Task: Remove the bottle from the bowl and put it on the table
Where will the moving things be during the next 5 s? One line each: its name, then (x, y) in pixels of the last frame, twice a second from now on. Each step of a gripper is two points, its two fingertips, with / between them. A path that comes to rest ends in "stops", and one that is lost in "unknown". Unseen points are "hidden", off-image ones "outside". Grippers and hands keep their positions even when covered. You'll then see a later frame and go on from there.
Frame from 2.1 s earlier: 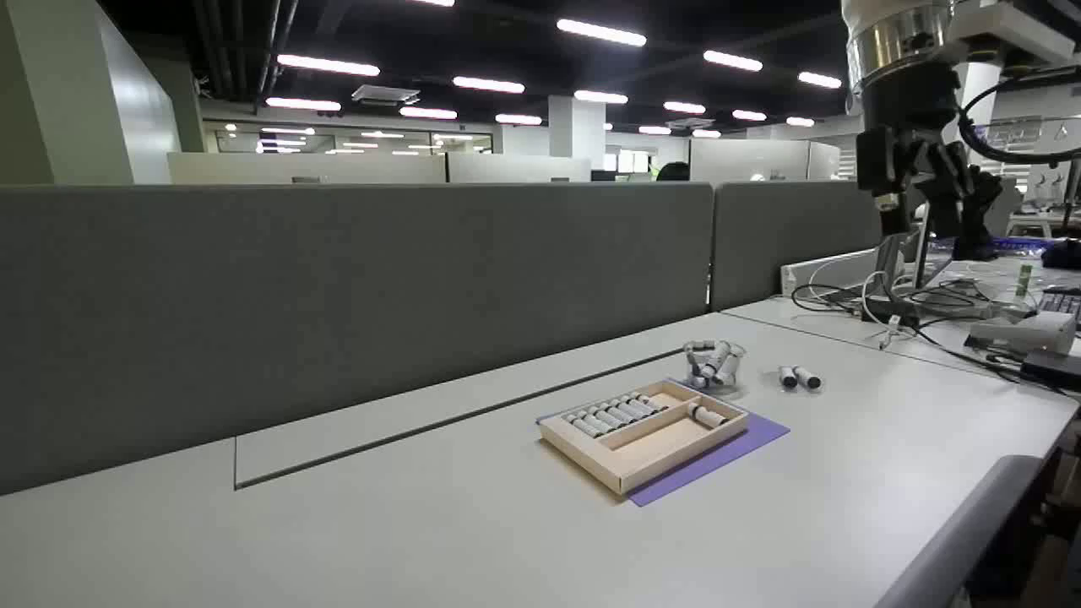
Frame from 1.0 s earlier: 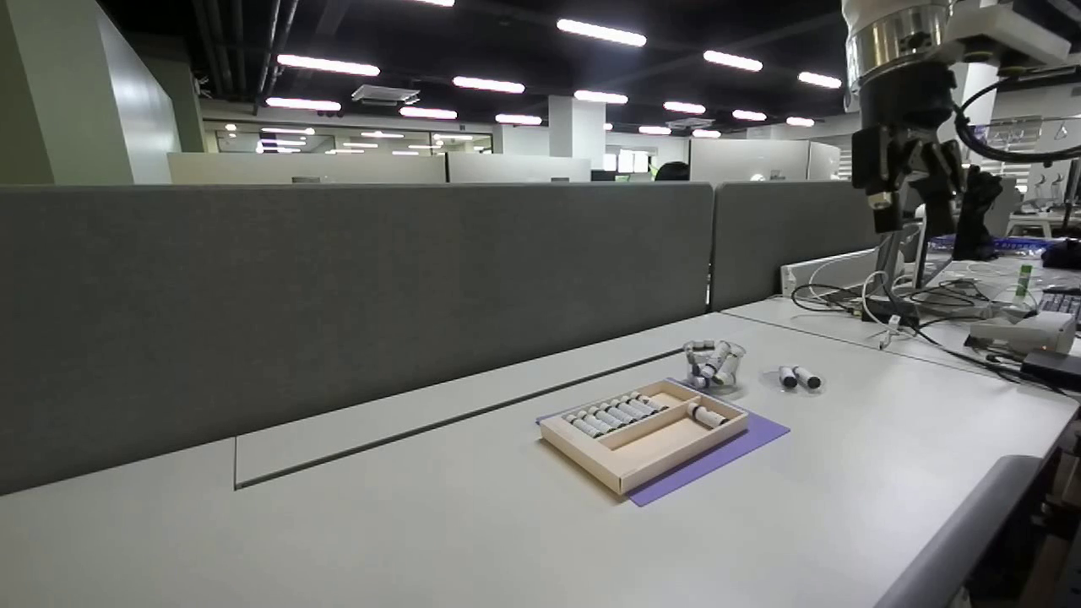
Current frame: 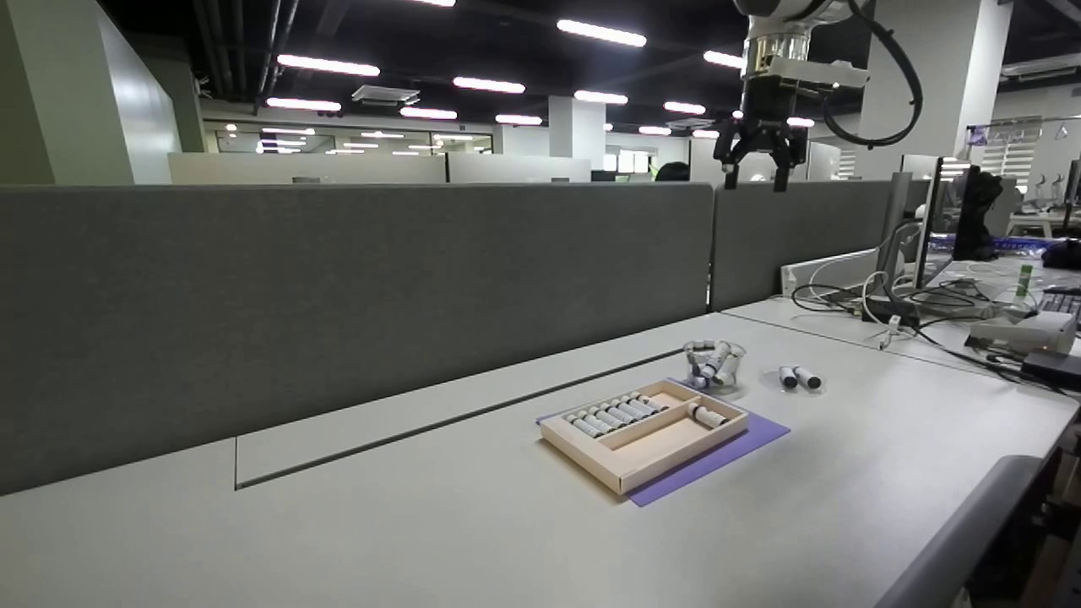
gripper: (777, 190)/(732, 189) (772, 190)/(727, 189) (772, 190)/(727, 189) (771, 192)/(726, 191) (762, 234)/(715, 233) (757, 282)/(710, 280) (753, 283)/(706, 282) (750, 293)/(703, 290) (749, 317)/(706, 311) (747, 334)/(707, 327) (745, 346)/(704, 342)

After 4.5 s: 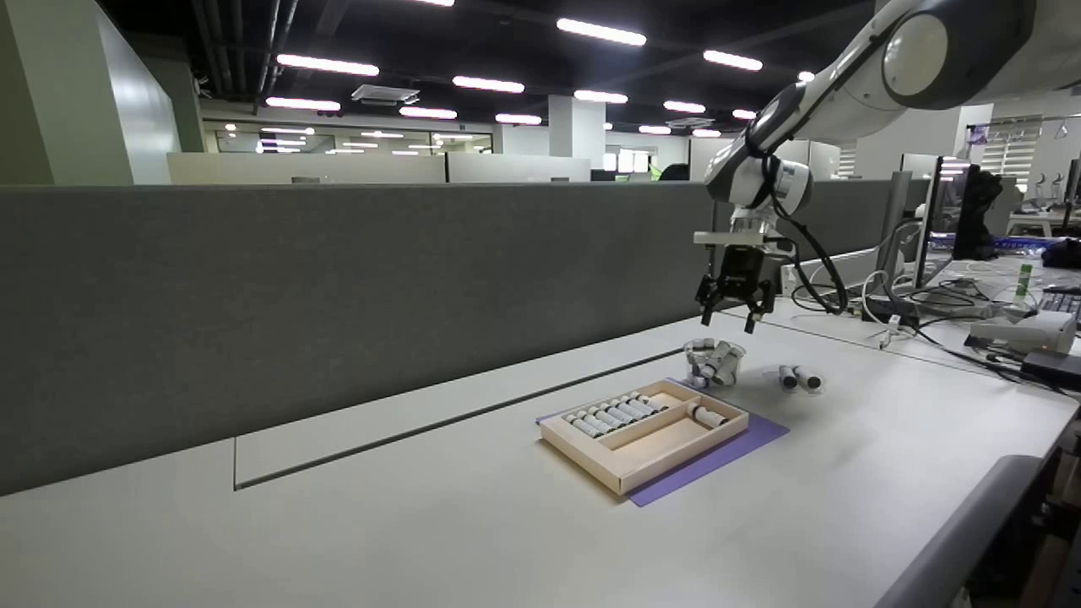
small white bottle: (714, 361) (714, 361) (714, 361) (715, 361) (716, 361) (714, 360) (717, 361) (709, 345) (699, 337) (688, 340) (678, 342)
gripper: (747, 333)/(707, 326) (745, 346)/(704, 341) (743, 352)/(705, 349) (728, 355)/(712, 353) (733, 350)/(708, 348) (742, 351)/(709, 348) (730, 352)/(719, 351) (726, 344)/(718, 344) (710, 297)/(702, 296) (703, 306)/(693, 305) (682, 327)/(672, 327)

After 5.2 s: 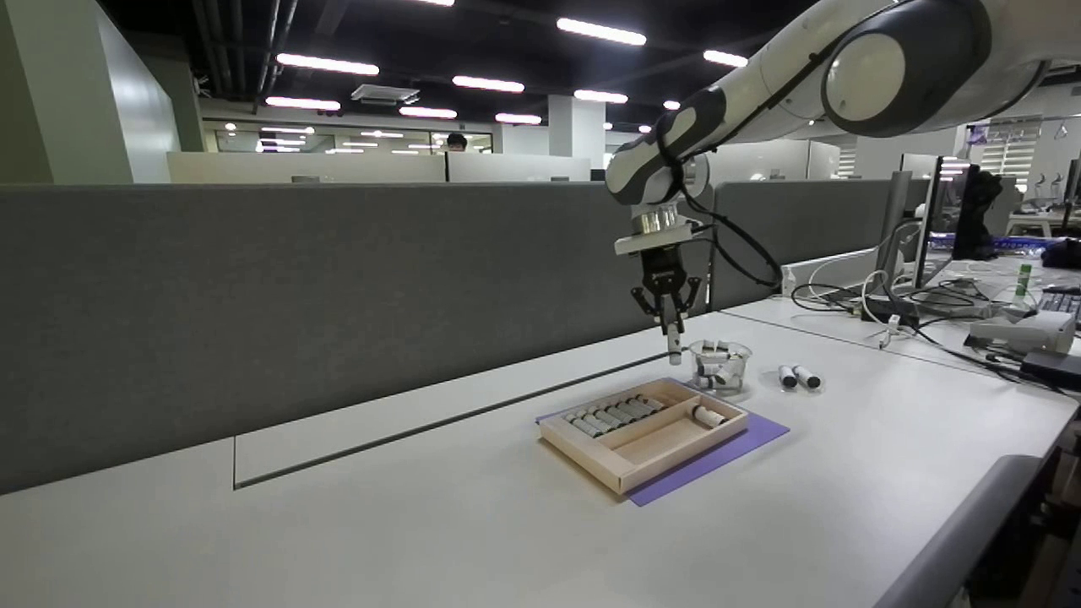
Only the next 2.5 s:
small white bottle: (674, 343) (686, 353) (698, 364) (709, 374) (701, 379) (694, 383)
gripper: (679, 334)/(669, 335) (676, 349)/(666, 351) (700, 354)/(690, 357) (720, 357)/(699, 366) (711, 333)/(668, 344) (705, 321)/(661, 329)

